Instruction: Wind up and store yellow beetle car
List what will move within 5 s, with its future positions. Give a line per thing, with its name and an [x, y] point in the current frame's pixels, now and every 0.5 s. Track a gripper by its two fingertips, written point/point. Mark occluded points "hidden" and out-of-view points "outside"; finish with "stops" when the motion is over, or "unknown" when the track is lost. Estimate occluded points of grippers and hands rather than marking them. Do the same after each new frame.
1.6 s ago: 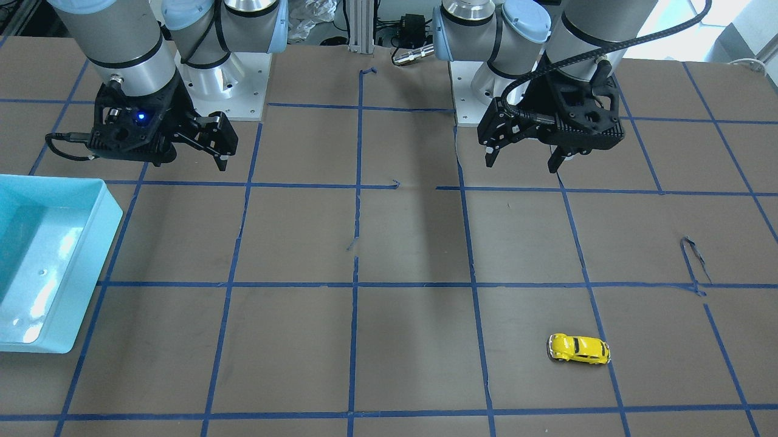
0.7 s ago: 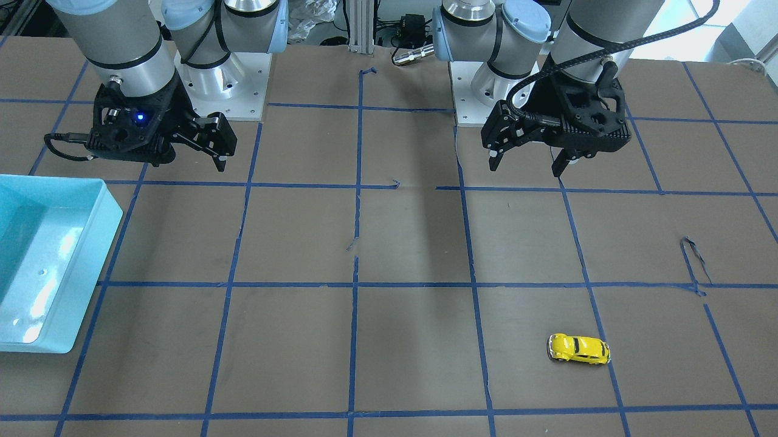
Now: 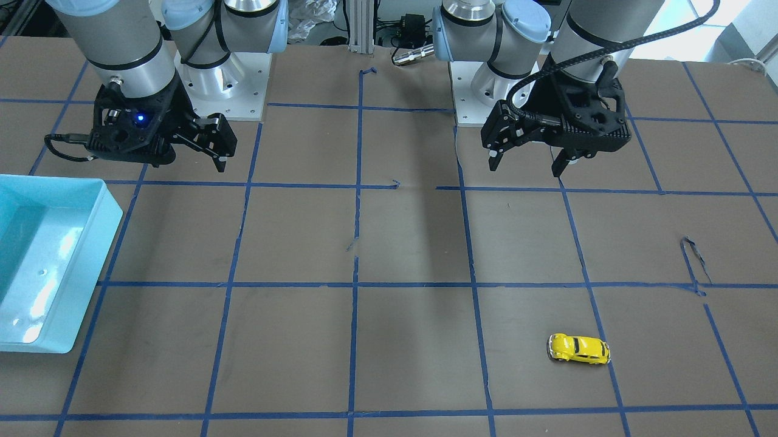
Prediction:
robot's left gripper: [550, 173]/[493, 167] [550, 173]/[493, 167] [550, 173]/[493, 167] [550, 173]/[493, 167] [565, 188]/[508, 173] [579, 232]/[527, 203] [591, 281]/[560, 236] [576, 330]/[567, 283] [581, 358]/[580, 312] [588, 370]/[585, 323] [586, 373]/[582, 327]

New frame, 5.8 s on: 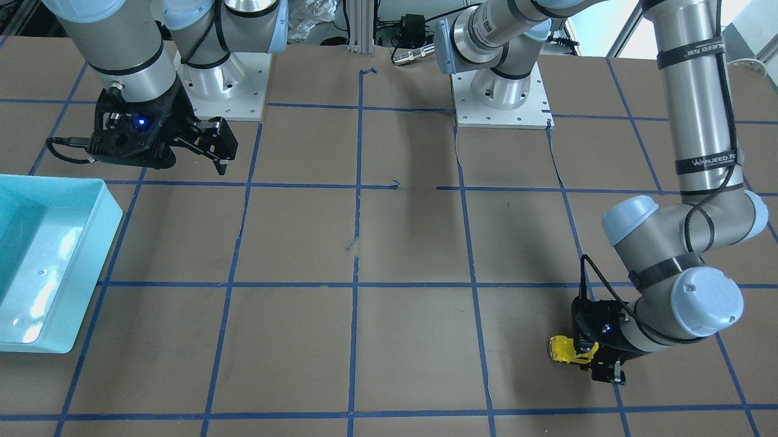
yellow beetle toy car: [579, 350] [580, 350] [581, 350] [584, 349] [589, 349] [595, 348] [602, 347] [609, 346] [618, 345] [626, 343] [628, 342]
robot's left gripper: [584, 367]/[581, 337] [583, 361]/[582, 337] [585, 360]/[583, 338] [585, 359]/[581, 337] [586, 359]/[582, 337] [601, 357]/[596, 335] [608, 356]/[603, 334] [612, 356]/[607, 334] [619, 354]/[615, 333] [630, 354]/[624, 332] [636, 352]/[630, 330]

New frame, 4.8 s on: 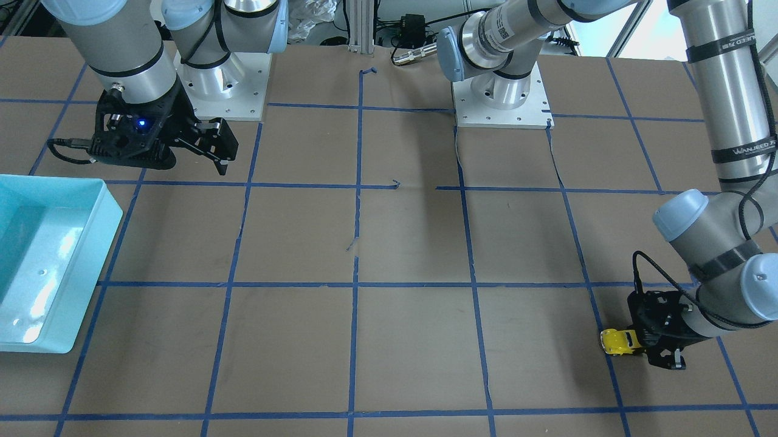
yellow beetle toy car: [631, 342] [625, 342] [610, 342] [511, 344] [406, 346] [300, 349] [193, 351] [187, 351] stops
robot's left gripper: [635, 352]/[629, 331] [637, 352]/[631, 330] [640, 357]/[632, 325] [644, 362]/[633, 318] [645, 362]/[633, 317] [646, 361]/[633, 315] [639, 334]/[615, 287] [629, 277]/[587, 235] [595, 225]/[535, 205] [563, 171]/[504, 163] [559, 164]/[502, 163]
robot's right gripper: [222, 169]/[164, 164] [223, 169]/[165, 164] [222, 169]/[164, 164] [222, 169]/[164, 164] [221, 169]/[163, 164] [218, 174]/[159, 168] [211, 190]/[149, 186] [213, 227]/[152, 241] [215, 282]/[164, 313] [210, 298]/[170, 338] [191, 315]/[157, 359]

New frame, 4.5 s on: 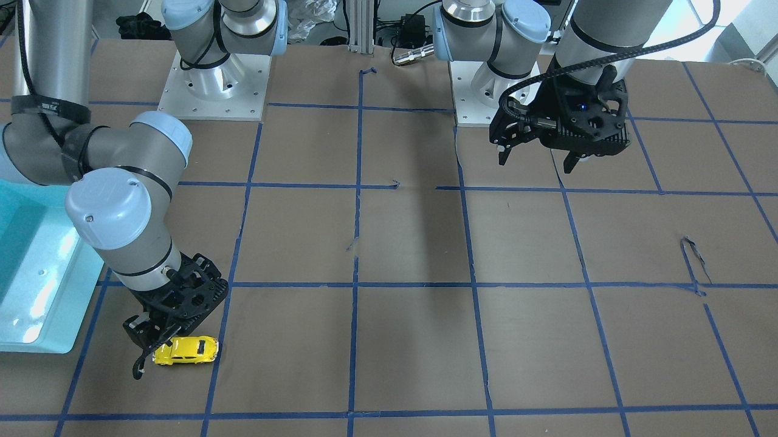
yellow beetle toy car: [186, 351] [186, 351] [186, 351] [188, 349] [180, 346] [119, 332] [58, 317] [40, 298] [40, 275] [40, 253] [43, 258]
robot's right gripper: [209, 299]/[169, 339] [190, 316]/[157, 360] [195, 318]/[168, 363] [199, 322]/[178, 362] [195, 333]/[183, 355] [159, 342]/[143, 366] [74, 313]/[53, 339] outside [14, 243]/[2, 266] [35, 241]/[26, 263] [41, 233]/[23, 275]

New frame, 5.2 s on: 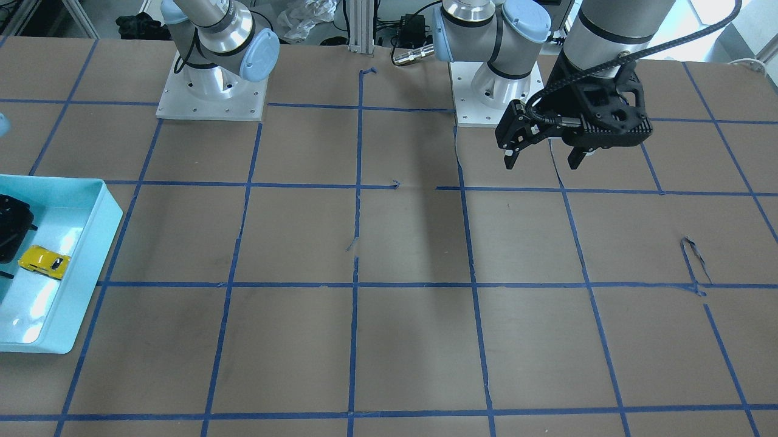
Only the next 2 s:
robot's right gripper: [31, 230]/[8, 275] [3, 208]/outside [75, 197]/[9, 211] [174, 180]/[112, 181] [212, 167]/[150, 168]

